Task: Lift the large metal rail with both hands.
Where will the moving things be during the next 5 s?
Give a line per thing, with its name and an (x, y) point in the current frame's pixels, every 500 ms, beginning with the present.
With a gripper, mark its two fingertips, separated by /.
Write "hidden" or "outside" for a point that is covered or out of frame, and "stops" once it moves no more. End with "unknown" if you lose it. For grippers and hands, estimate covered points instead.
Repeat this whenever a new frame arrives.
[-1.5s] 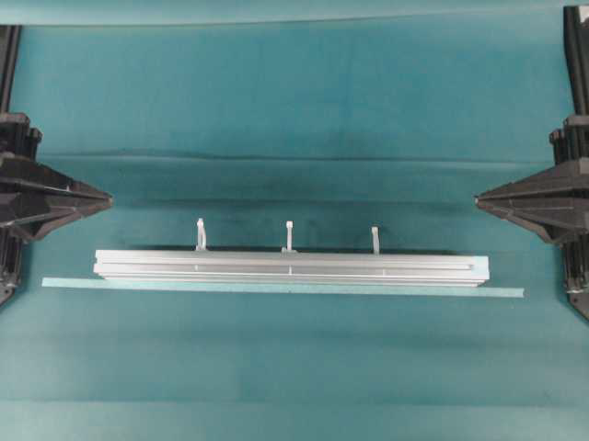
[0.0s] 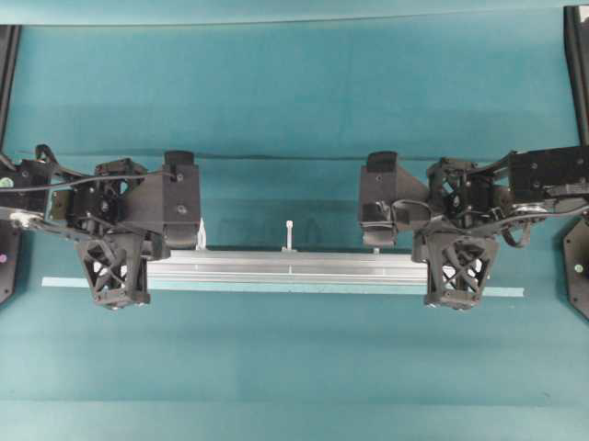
large aluminum rail: (292, 267) (292, 267) (292, 267) (292, 267) (292, 267) (292, 267) (293, 266) (293, 246) (289, 215) (287, 198) (288, 195)
left gripper: (160, 204)/(158, 261) (167, 216)/(165, 272) (174, 229)/(172, 283) (180, 240)/(178, 290) (180, 248)/(178, 285) (180, 255)/(179, 278) (179, 254)/(178, 278) (163, 234)/(161, 261) (140, 199)/(137, 229) (127, 179)/(124, 211) (128, 175)/(125, 208)
right gripper: (421, 205)/(420, 262) (413, 217)/(412, 273) (405, 228)/(405, 283) (398, 240)/(398, 291) (393, 251)/(394, 287) (392, 258)/(393, 282) (393, 254)/(394, 279) (409, 232)/(410, 260) (427, 203)/(429, 233) (436, 187)/(437, 219) (433, 184)/(434, 216)

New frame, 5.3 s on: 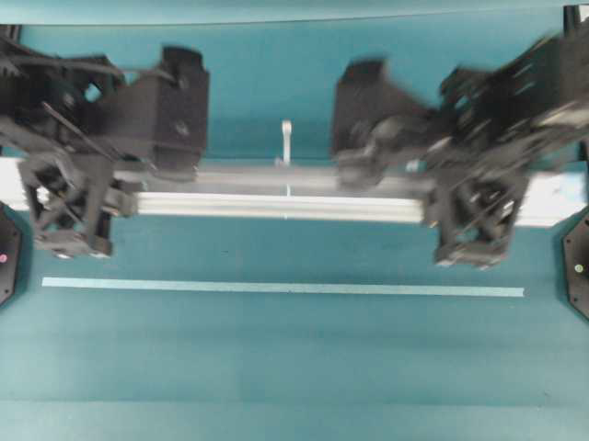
large aluminum rail: (288, 193) (289, 222) (287, 245) (285, 258) (287, 267) (291, 270) stops
left gripper: (129, 174)/(125, 207) (153, 206)/(150, 235) (170, 231)/(168, 256) (176, 244)/(174, 268) (179, 253)/(177, 277) (183, 256)/(182, 280) stops
right gripper: (432, 182)/(432, 215) (412, 211)/(411, 240) (395, 235)/(394, 260) (387, 249)/(386, 272) (387, 258)/(386, 281) (389, 260)/(389, 283) (389, 260)/(389, 284) (389, 260)/(389, 284) (388, 260)/(388, 284) (386, 253)/(385, 287) (385, 248)/(383, 290)

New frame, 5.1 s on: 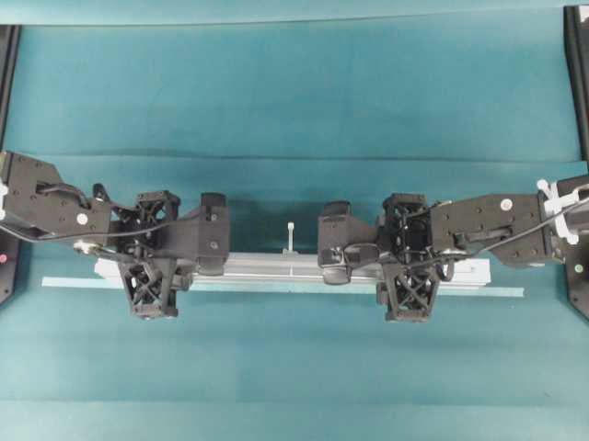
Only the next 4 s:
left gripper: (183, 254)/(182, 281) (184, 250)/(183, 283) (194, 240)/(193, 285) (196, 228)/(196, 279) (181, 210)/(180, 263) (157, 189)/(154, 247) (124, 153)/(118, 217) (97, 124)/(90, 193) (87, 117)/(80, 188)
right gripper: (385, 248)/(383, 290) (385, 248)/(383, 293) (384, 245)/(382, 294) (382, 239)/(380, 292) (380, 216)/(377, 268) (388, 183)/(384, 232) (411, 151)/(407, 201) (457, 135)/(452, 189) (481, 134)/(477, 187)

